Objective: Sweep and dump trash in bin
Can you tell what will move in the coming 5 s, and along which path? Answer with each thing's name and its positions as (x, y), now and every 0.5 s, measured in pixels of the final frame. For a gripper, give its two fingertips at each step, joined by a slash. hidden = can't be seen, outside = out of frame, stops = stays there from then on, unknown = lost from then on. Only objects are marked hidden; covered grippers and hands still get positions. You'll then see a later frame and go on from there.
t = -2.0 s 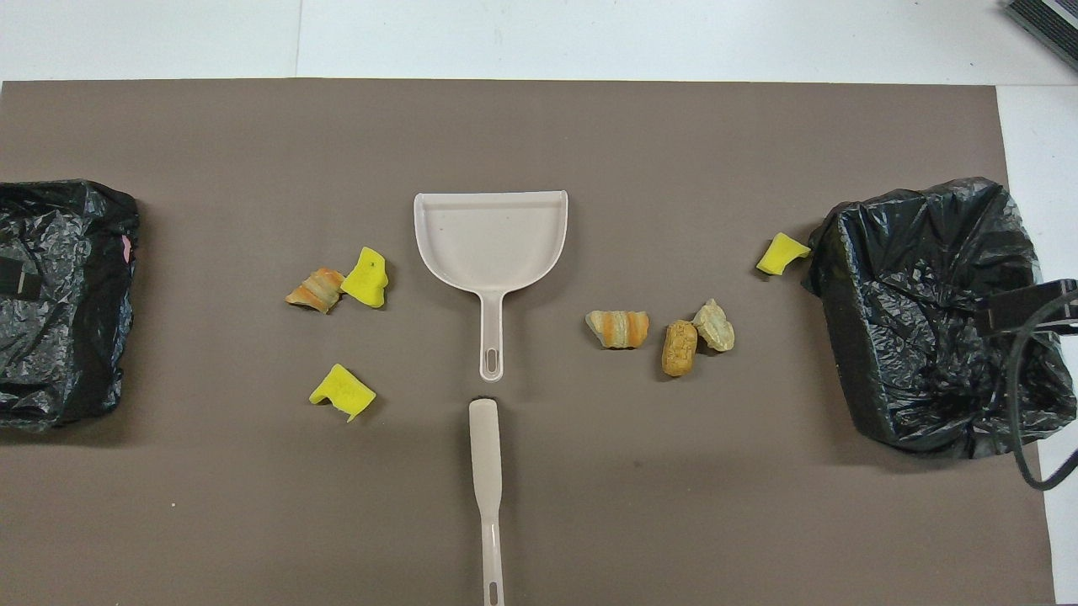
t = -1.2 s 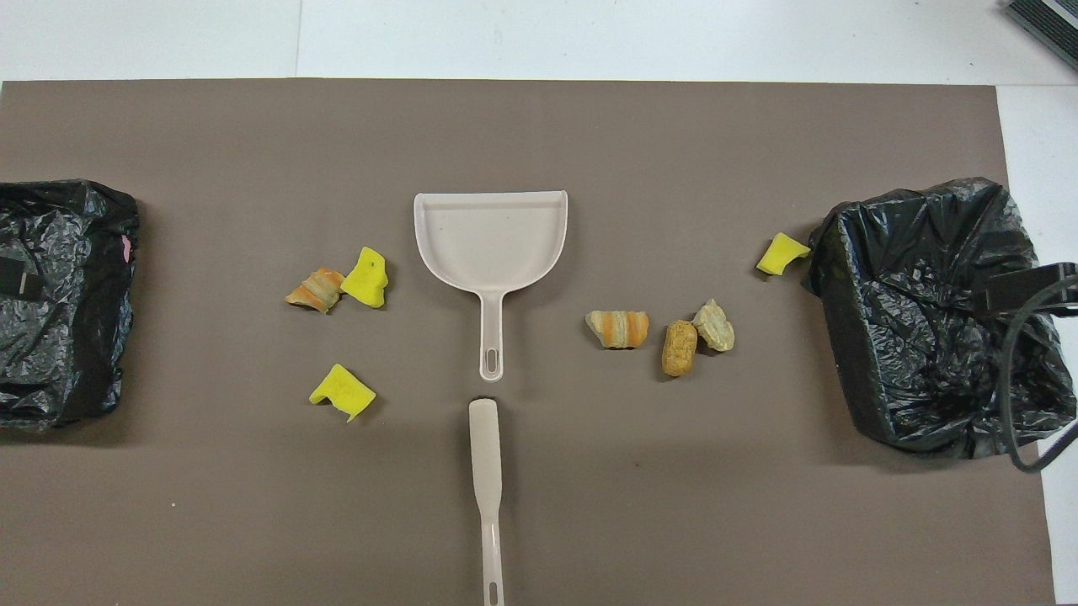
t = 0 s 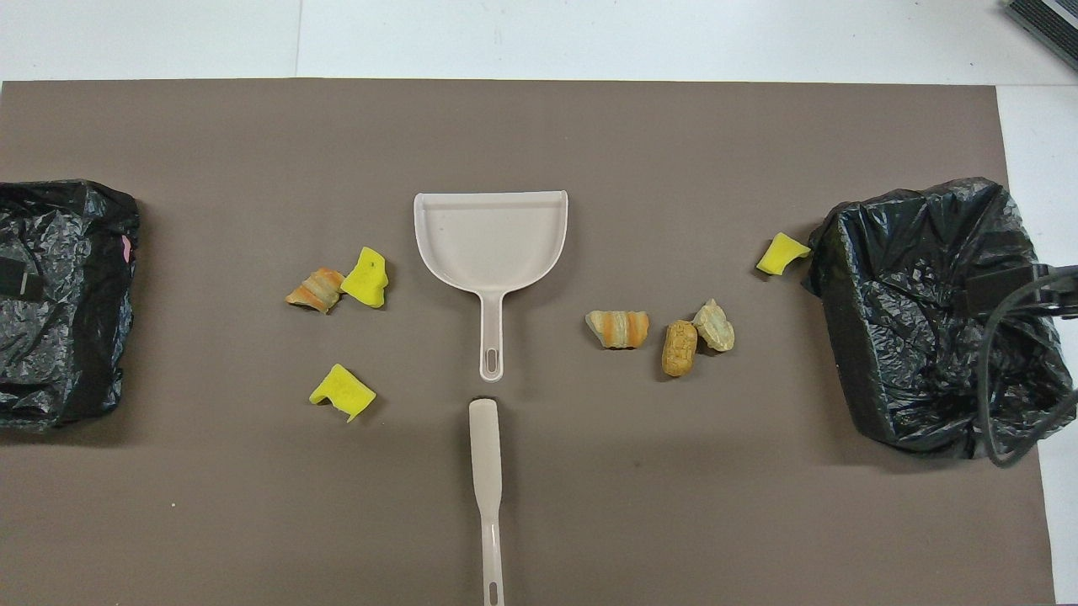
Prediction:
robot's left gripper: (28, 288)/outside (28, 288)/outside (29, 288)/outside (30, 290)/outside (30, 289)/outside (40, 290)/outside (202, 312)/(107, 301) (385, 408)/(303, 405) (476, 490)/(404, 485) (517, 541)/(452, 532) (523, 549)/(458, 541)
robot's right gripper: (1060, 306)/(962, 305) (1056, 301)/(959, 300) (1052, 302)/(956, 301) (1048, 303)/(951, 303) (1010, 299)/(914, 304) (976, 282)/(885, 288) (953, 283)/(864, 291) (938, 296)/(852, 304) (918, 311)/(836, 319) (891, 318)/(812, 330) (886, 320)/(807, 334)

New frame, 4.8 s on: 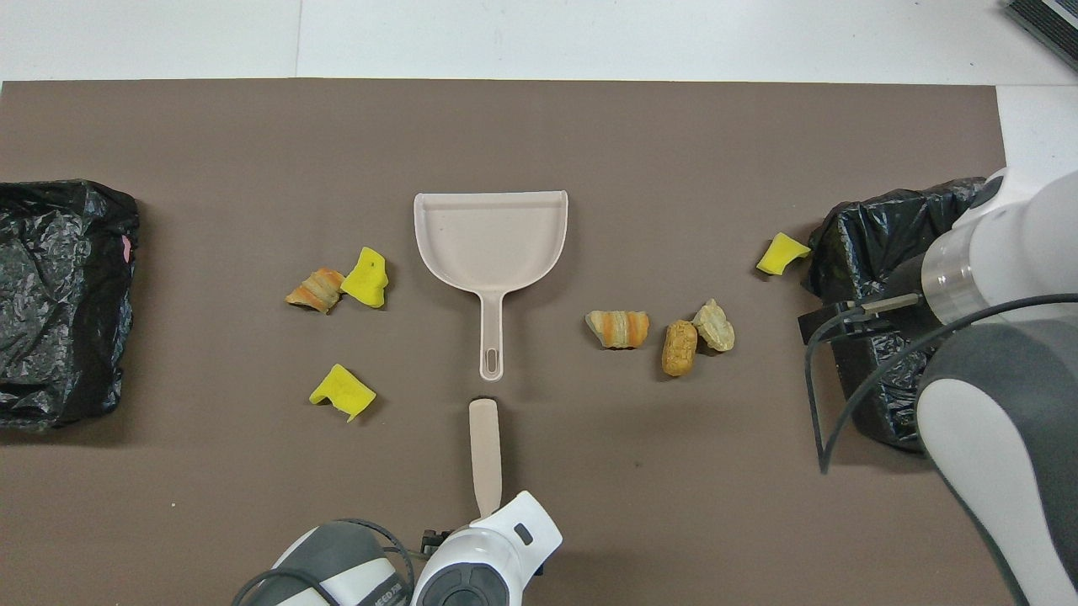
beige dustpan: (490, 256) (490, 256) (490, 256) (490, 256) (490, 256) (490, 256) (490, 256) (490, 256) (486, 265) (549, 268) (569, 269)
beige hand brush: (488, 498) (488, 498) (497, 497) (436, 438) (328, 368) (248, 310) (210, 289) (197, 286) (202, 289) (221, 293) (219, 306)
robot's left gripper: (520, 545)/(455, 537) (518, 553)/(461, 546) (501, 551)/(482, 549) (443, 489)/(424, 488) (340, 418)/(320, 418) (246, 364)/(226, 364) (199, 345)/(180, 343) (186, 343)/(167, 341) (192, 345)/(173, 343) (211, 346)/(192, 343) (210, 359)/(192, 356)
robot's right gripper: (886, 320)/(807, 333) (885, 322)/(807, 336) (885, 323)/(807, 339) (882, 317)/(803, 334) (736, 308)/(657, 317) (575, 316)/(501, 318) (523, 298)/(458, 306) (512, 315)/(461, 325) (500, 342)/(478, 347) (570, 323)/(546, 331) (618, 301)/(599, 316)

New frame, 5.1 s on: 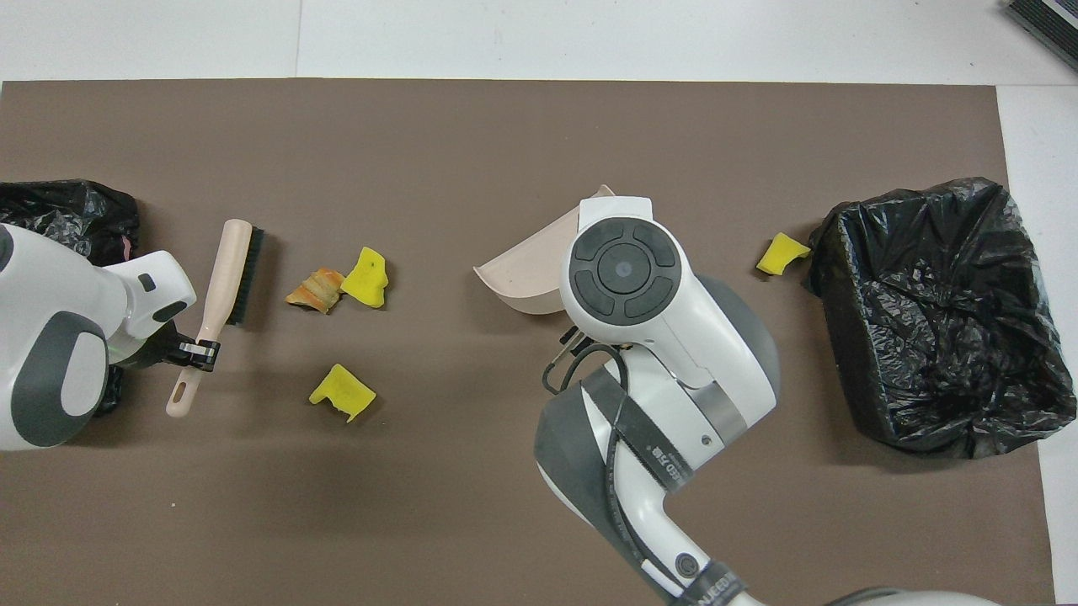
beige dustpan: (569, 269) (561, 276) (502, 285) (478, 297) (476, 300) (477, 300) (479, 300) (484, 303) (487, 305) stops
beige hand brush: (217, 310) (212, 315) (215, 332) (242, 332) (307, 341) (387, 359) (375, 394) (321, 456) (310, 468) (330, 408) (378, 382)
yellow sponge piece: (366, 278) (366, 278) (366, 278) (366, 278) (409, 276) (486, 275) (503, 278) (507, 281) stops
yellow sponge piece: (344, 392) (344, 392) (344, 392) (344, 392) (344, 392) (344, 392) hidden (344, 392) (346, 382) (354, 353) (400, 335)
striped croissant piece: (315, 291) (315, 291) (315, 291) (315, 291) (360, 293) (444, 301) (466, 311) (469, 314) (472, 317) (474, 319) (485, 329)
robot's left gripper: (207, 362)/(189, 359) (203, 366)/(185, 364) (205, 383)/(186, 382) (247, 380)/(228, 380) (303, 386)/(284, 385) (390, 410)/(373, 404) (369, 447)/(349, 444) (342, 504)/(322, 514) (371, 501)/(356, 517) (394, 421)/(383, 437) (410, 383)/(396, 395)
robot's right gripper: (618, 299)/(601, 317) (630, 284)/(621, 306) (592, 291)/(591, 312) (570, 312)/(570, 317) (574, 305)/(574, 323) (576, 304)/(576, 327) (579, 304)/(579, 330) (583, 304)/(583, 328) (586, 309)/(586, 322) (590, 301)/(590, 329) (596, 296)/(595, 329)

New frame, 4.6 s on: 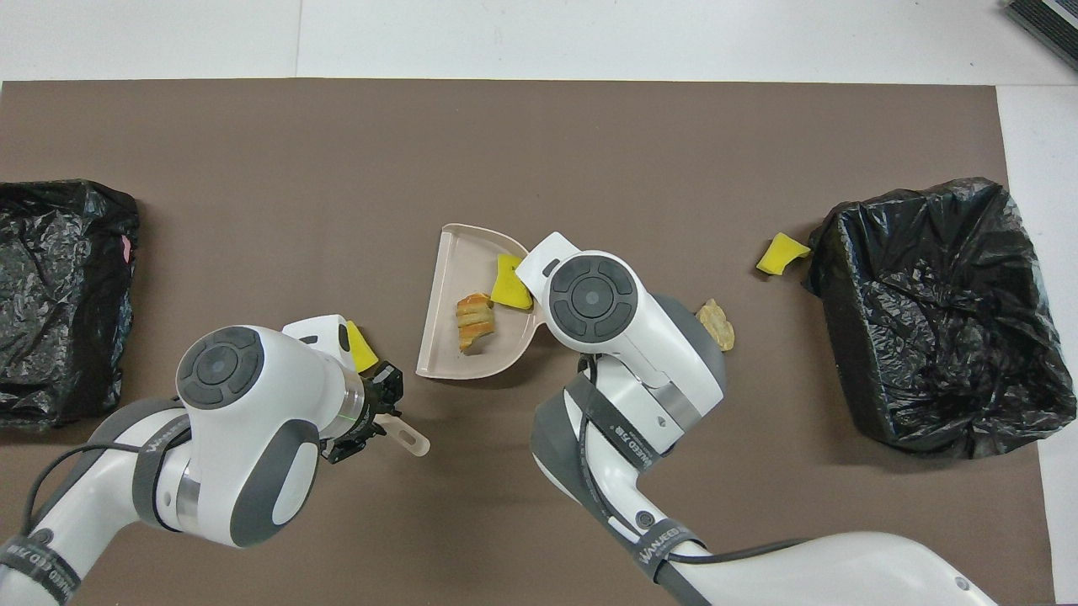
beige dustpan: (488, 306) (490, 311) (492, 315) (500, 305) (521, 279) (630, 248) (755, 224) (875, 227) (976, 253) (1040, 301) (1070, 316)
beige hand brush: (335, 394) (391, 379) (447, 364) (402, 384) (392, 431) (432, 489) (467, 531) stops
yellow sponge piece: (510, 284) (508, 290) (505, 296) (514, 286) (536, 259) (643, 227) (764, 203) (881, 205) (987, 232) (1034, 281) (1044, 300)
yellow sponge piece: (355, 347) (414, 332) (472, 317) (463, 324) (480, 302) (584, 272) (702, 249) (813, 249) (912, 274) (940, 307) (914, 296)
striped croissant piece: (475, 320) (488, 332) (500, 345) (505, 335) (525, 311) (631, 284) (751, 264) (864, 270) (965, 296) (970, 336) (899, 345)
robot's left gripper: (393, 409)/(382, 424) (420, 386)/(405, 396) (461, 410)/(443, 411) (414, 433)/(394, 434) (400, 485)/(379, 484) (458, 558)/(438, 558) (475, 587)/(456, 587) (480, 583)/(451, 585) (489, 521)/(421, 520) (403, 413)/(322, 406) (305, 348)/(208, 341)
robot's right gripper: (590, 301)/(590, 328) (597, 296)/(596, 329) (593, 305)/(593, 327) (599, 299)/(599, 321) (628, 273)/(627, 296) (737, 237)/(737, 262) (918, 214)/(917, 240) outside outside outside outside

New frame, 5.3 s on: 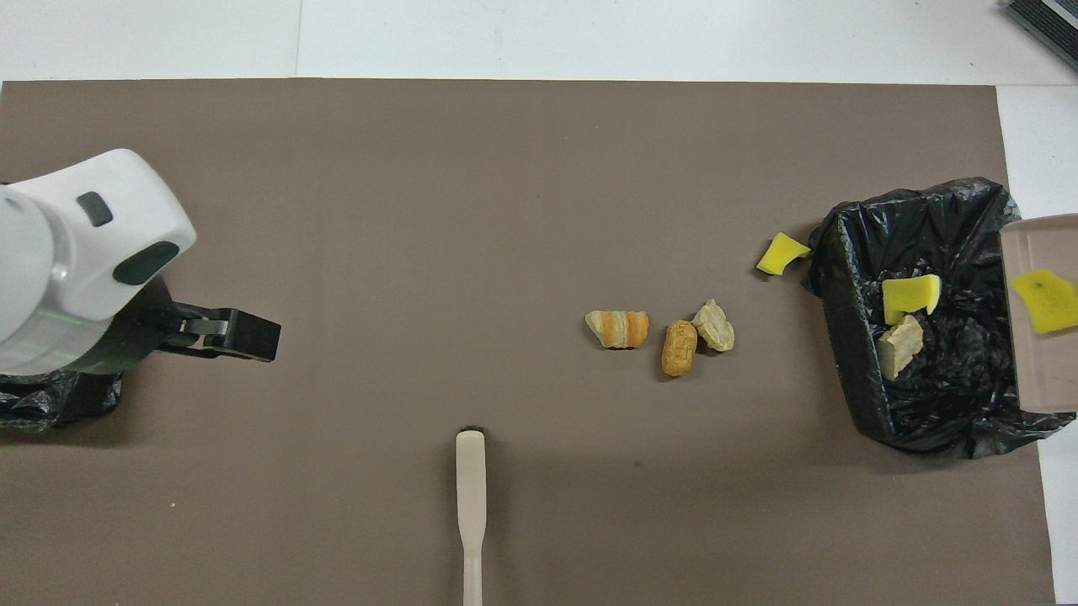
beige dustpan: (1075, 311) (1075, 318) (1075, 310) (959, 275) (782, 239) (633, 239) (541, 241) (485, 247) (470, 249) stops
yellow sponge piece: (1048, 301) (971, 320) (973, 328) hidden hidden hidden (970, 322) stops
robot's left gripper: (231, 364)/(129, 353) (188, 364)/(85, 346) (143, 318)/(38, 298) (120, 302)/(14, 283) (120, 302)/(15, 283) (120, 302)/(15, 283) (120, 302)/(15, 283) (120, 301)/(15, 283) (125, 290)/(20, 272) (175, 262)/(79, 243) (341, 271)/(264, 253)
robot's right gripper: outside outside outside (1060, 317)/(1039, 341) (865, 325)/(840, 338) (666, 325)/(641, 330) (509, 336)/(485, 337) (483, 327)/(454, 328) (500, 353)/(432, 355) (490, 465)/(420, 466) (503, 568)/(436, 568)

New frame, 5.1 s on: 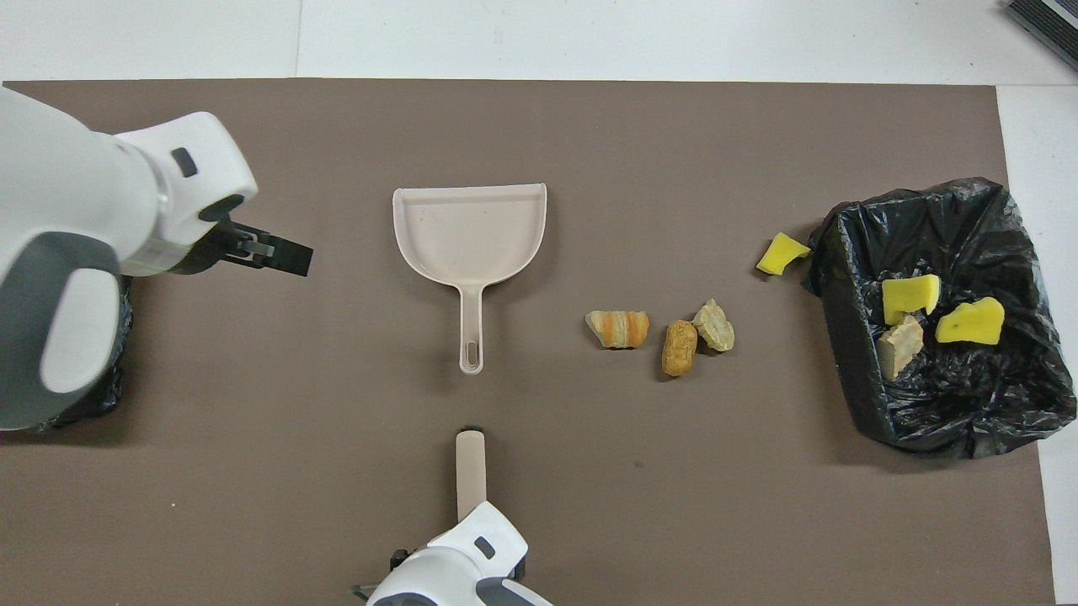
beige dustpan: (470, 249) (470, 249) (470, 249) (468, 249) (464, 245) (455, 249) (429, 289) (431, 293) (444, 310) (460, 339) (460, 348)
beige hand brush: (472, 527) (472, 527) (475, 527) (535, 490) (620, 432) (691, 379) (791, 315) (792, 315) (662, 352) (695, 361) (697, 380)
small yellow sponge piece: (782, 254) (782, 254) (782, 254) (782, 254) (782, 254) (782, 254) (783, 254) (780, 256) (645, 301) (633, 302) (633, 301)
golden brown nugget: (679, 348) (679, 348) (679, 348) (679, 348) (679, 348) (679, 348) (679, 348) (679, 348) (639, 381) stops
pale bread chunk: (714, 327) (714, 327) (714, 327) (714, 327) (714, 327) (714, 327) (714, 327) (714, 327) hidden (657, 350) (655, 350)
robot's left gripper: (387, 287)/(312, 272) (502, 333)/(437, 328) (495, 319)/(433, 317) (486, 314)/(437, 314) (456, 302)/(436, 298) (371, 318)/(356, 302) (360, 326)/(351, 307) (371, 339)/(363, 319) (370, 357)/(365, 337) (379, 369)/(376, 348) (375, 377)/(372, 356)
robot's right gripper: (505, 579)/(439, 579) (496, 592)/(450, 591) (487, 591)/(469, 591) (543, 550)/(524, 546) (653, 471)/(633, 468) (791, 382)/(771, 384) (825, 350)/(806, 355) (723, 391)/(705, 396) (679, 395)/(659, 400) (720, 420)/(701, 422) (688, 437)/(670, 437)

